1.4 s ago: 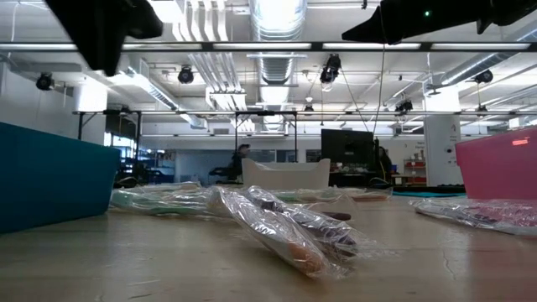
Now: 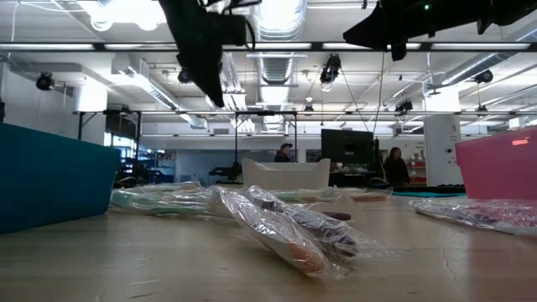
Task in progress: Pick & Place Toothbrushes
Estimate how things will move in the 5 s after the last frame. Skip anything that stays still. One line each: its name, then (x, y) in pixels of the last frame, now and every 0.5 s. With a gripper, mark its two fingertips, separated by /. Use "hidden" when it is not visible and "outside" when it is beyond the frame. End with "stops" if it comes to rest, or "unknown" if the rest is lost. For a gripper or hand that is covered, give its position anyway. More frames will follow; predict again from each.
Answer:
wrapped lilac and white toothbrush: (131, 190) (131, 190) (131, 190) (131, 190) (131, 190) (130, 189) (129, 188) (127, 180) (137, 146) (202, 111) (250, 74)
robot's left gripper: (219, 107)/(218, 105) (192, 131)/(194, 130) (149, 139)/(151, 139) (117, 161)/(120, 162) (106, 178)/(110, 182) (102, 192)/(105, 196) (103, 196)/(104, 197) (91, 172)/(92, 173) (135, 142)/(136, 142) (216, 108)/(217, 107) (250, 66)/(250, 65)
robot's right gripper: (343, 38)/(345, 42) (346, 55)/(347, 57) (345, 57)/(347, 61) (344, 56)/(348, 61) (344, 56)/(347, 60) (345, 57)/(347, 59) (346, 57)/(346, 59) (345, 56)/(347, 60) (344, 56)/(347, 60) (345, 60)/(348, 65) (343, 52)/(345, 59)

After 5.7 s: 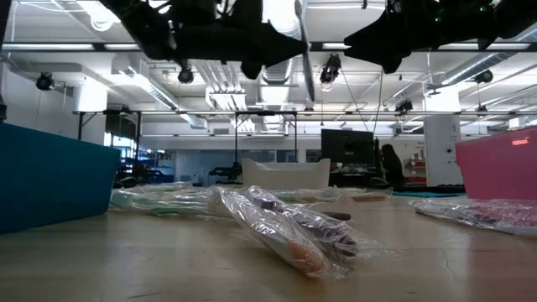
wrapped lilac and white toothbrush: (305, 50) (336, 39) (342, 35) (347, 33) (347, 34) (341, 42) (316, 65) (291, 90) (286, 110) (284, 135) (284, 145)
robot's left gripper: (305, 48)/(306, 47) (334, 34)/(335, 33) (345, 26)/(345, 25) (345, 27)/(345, 26) (342, 40)/(345, 35) (284, 73)/(289, 68) (232, 63)/(235, 55) (220, 72)/(222, 63) (220, 73)/(222, 64) (219, 85)/(221, 74) (219, 84)/(222, 73)
robot's right gripper: (343, 43)/(343, 53) (344, 46)/(343, 54) (343, 47)/(343, 52) (343, 48)/(343, 49) (343, 49)/(343, 50) (344, 54)/(344, 55) (328, 66)/(328, 67) (295, 101)/(296, 101) (294, 118)/(294, 118) (293, 142)/(293, 142) (294, 166)/(294, 165)

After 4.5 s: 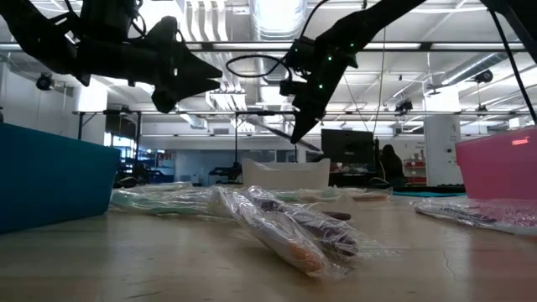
wrapped lilac and white toothbrush: (284, 135) (284, 145) (285, 155) (286, 164) (285, 169) (284, 174) stops
robot's left gripper: (219, 85)/(221, 74) (219, 84)/(222, 73) (219, 84)/(222, 73) (219, 84)/(222, 73) (219, 84)/(222, 73) (219, 84)/(222, 73) (219, 84)/(222, 73) (219, 84)/(221, 74) (218, 102)/(220, 93) (229, 131)/(231, 126) (241, 171)/(244, 170)
robot's right gripper: (293, 142)/(293, 142) (294, 166)/(294, 165) (295, 165)/(295, 165) (295, 173)/(295, 173) (292, 173)/(296, 173) (288, 149)/(294, 150) (320, 120)/(322, 123) (332, 89)/(332, 89) (334, 86)/(334, 86) (340, 100)/(340, 100) (342, 102)/(342, 102)

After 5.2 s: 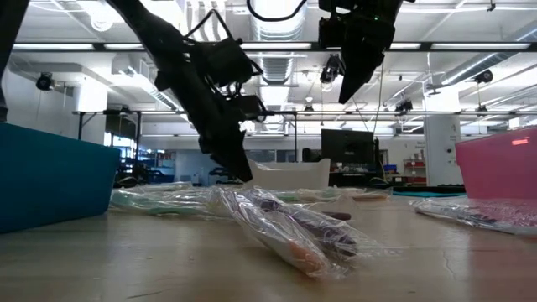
wrapped green and white toothbrush: (278, 196) (278, 196) (276, 189) (274, 181) (277, 159) (296, 85) (304, 44) (306, 31) stops
robot's left gripper: (244, 180)/(247, 179) (241, 201)/(244, 202) (241, 200)/(243, 201) (240, 200)/(241, 201) (238, 159)/(238, 159) (267, 108)/(267, 106) (289, 58)/(290, 56) (294, 51)/(294, 49) (294, 51)/(294, 49) (294, 52)/(294, 50) (292, 61)/(294, 50)
robot's right gripper: (342, 102)/(342, 102) (344, 105)/(344, 105) (344, 105)/(344, 105) (344, 105)/(344, 105) (353, 98)/(353, 98) (351, 92)/(351, 92) (335, 51)/(334, 54) (319, 34)/(318, 48) (299, 30)/(299, 44) (297, 33)/(297, 35) (297, 35)/(297, 36)

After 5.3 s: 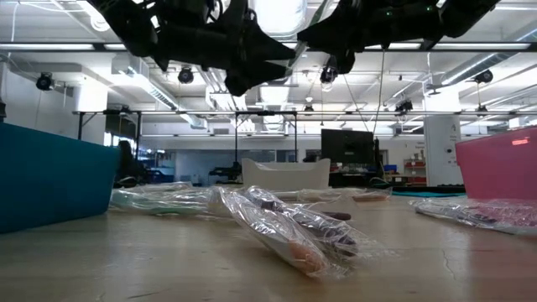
wrapped green and white toothbrush: (309, 31) (336, 20) (385, 10) hidden hidden hidden hidden hidden hidden hidden hidden
robot's left gripper: (289, 72)/(293, 56) (282, 83)/(285, 67) (279, 89)/(283, 74) (279, 90)/(282, 77) (279, 90)/(282, 77) (278, 91)/(281, 78) (278, 92)/(281, 78) (278, 91)/(281, 78) (278, 92)/(281, 78) (274, 100)/(278, 86) (269, 110)/(272, 97)
robot's right gripper: (298, 38)/(298, 40) (322, 36)/(322, 38) (382, 24)/(381, 27) outside outside outside outside outside outside outside (476, 46)/(453, 43)

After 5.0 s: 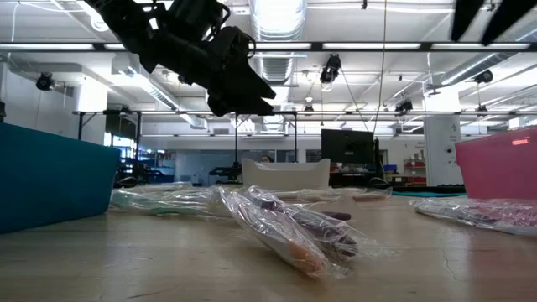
wrapped purple and white toothbrush: (304, 223) (304, 223) (304, 223) (304, 223) (304, 223) (302, 224) (294, 226) (300, 226) (292, 227) (294, 222) (322, 184)
wrapped orange and white toothbrush: (270, 233) (270, 233) (270, 233) (270, 233) (270, 233) (268, 234) (256, 236) (253, 237) (253, 237) (251, 238) (235, 248)
wrapped green and white toothbrush: (163, 203) (163, 203) (163, 203) (163, 203) (163, 203) (163, 203) (163, 203) (163, 203) (163, 203) (157, 204) (75, 214)
robot's left gripper: (269, 110)/(272, 97) (260, 122)/(263, 110) (254, 128)/(257, 117) (252, 128)/(254, 117) stops
robot's right gripper: (476, 46)/(453, 43) (396, 55)/(370, 57) (348, 47)/(335, 61) (330, 47)/(324, 62) (332, 49)/(324, 76) (309, 142)/(309, 160) (308, 227)/(310, 230) (292, 180)/(303, 198) (275, 228)/(293, 239) (285, 241)/(292, 244) (329, 203)/(330, 204)

